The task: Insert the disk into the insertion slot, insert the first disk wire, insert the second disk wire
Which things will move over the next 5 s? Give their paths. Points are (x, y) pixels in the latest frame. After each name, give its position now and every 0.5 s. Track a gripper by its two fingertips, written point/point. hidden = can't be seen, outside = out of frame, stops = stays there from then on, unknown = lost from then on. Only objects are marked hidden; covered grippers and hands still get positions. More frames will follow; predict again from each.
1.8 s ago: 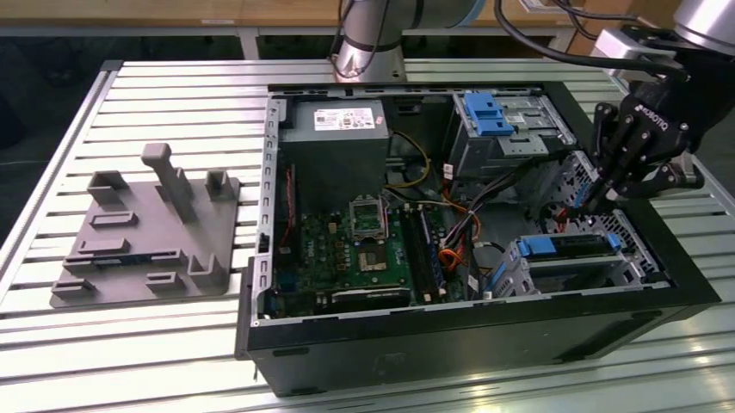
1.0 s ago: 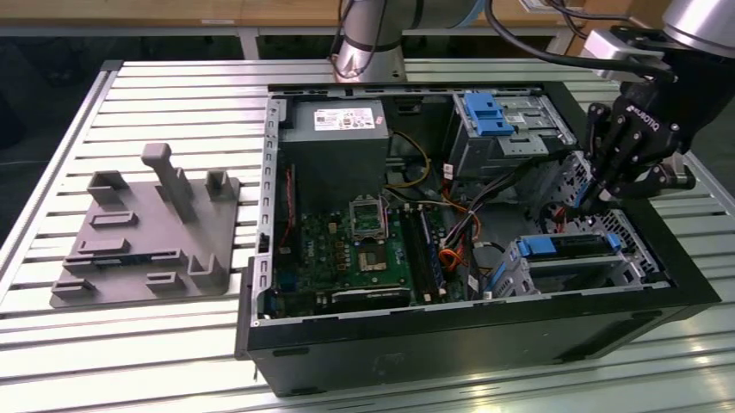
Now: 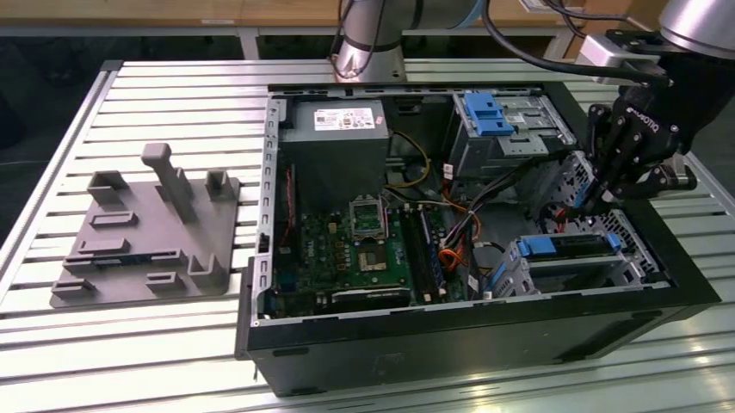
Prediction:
gripper: (589, 208)/(592, 213) (589, 208)/(592, 213) (589, 208)/(592, 212) (590, 211)/(593, 215) (591, 216)/(594, 221) (591, 221)/(594, 226) stops

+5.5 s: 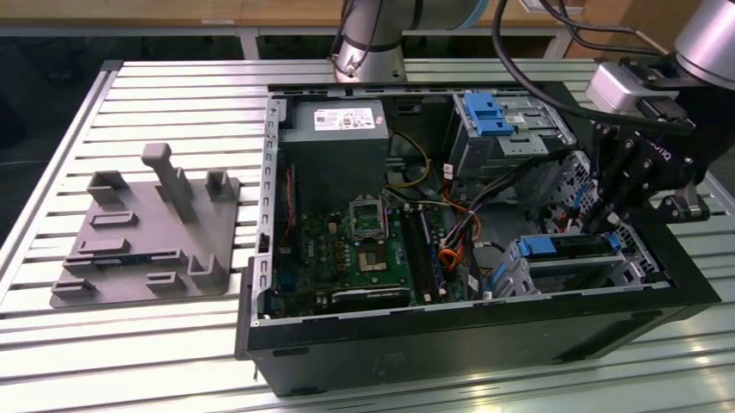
gripper: (593, 226)/(596, 231) (592, 228)/(596, 233) (592, 229)/(595, 234) (591, 230)/(594, 235) (590, 231)/(593, 236) (589, 232)/(593, 237) (589, 233)/(592, 238) (588, 234)/(591, 238) (587, 235)/(590, 240) (586, 230)/(594, 242) (591, 210)/(611, 238)

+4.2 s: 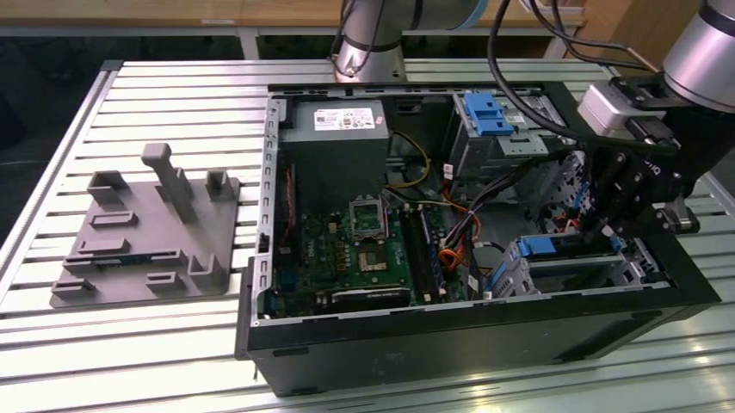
gripper: (587, 235)/(590, 241) (587, 223)/(600, 242) (594, 205)/(616, 235) (595, 201)/(619, 234) (596, 200)/(620, 233) (596, 200)/(620, 233) (594, 198)/(618, 230) (590, 192)/(614, 222) (588, 189)/(613, 217) (585, 186)/(609, 210) (583, 188)/(600, 204)

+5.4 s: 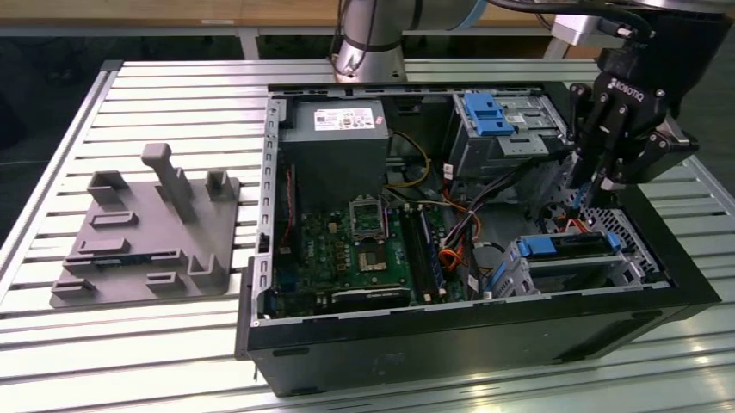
gripper: (576, 190)/(593, 206) (569, 192)/(585, 208) (564, 196)/(580, 212) (561, 199)/(576, 215) stops

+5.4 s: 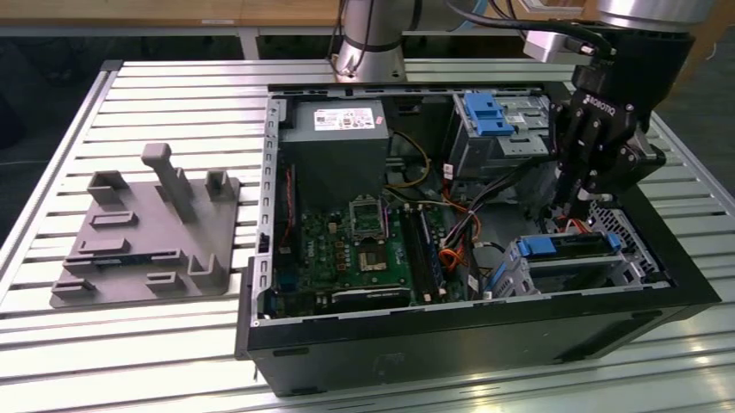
gripper: (558, 204)/(572, 218) (561, 208)/(568, 215) (562, 209)/(567, 214) (563, 210)/(568, 215) (562, 211)/(567, 217) (560, 211)/(565, 217) (562, 215)/(566, 221) (564, 218)/(568, 225) stops

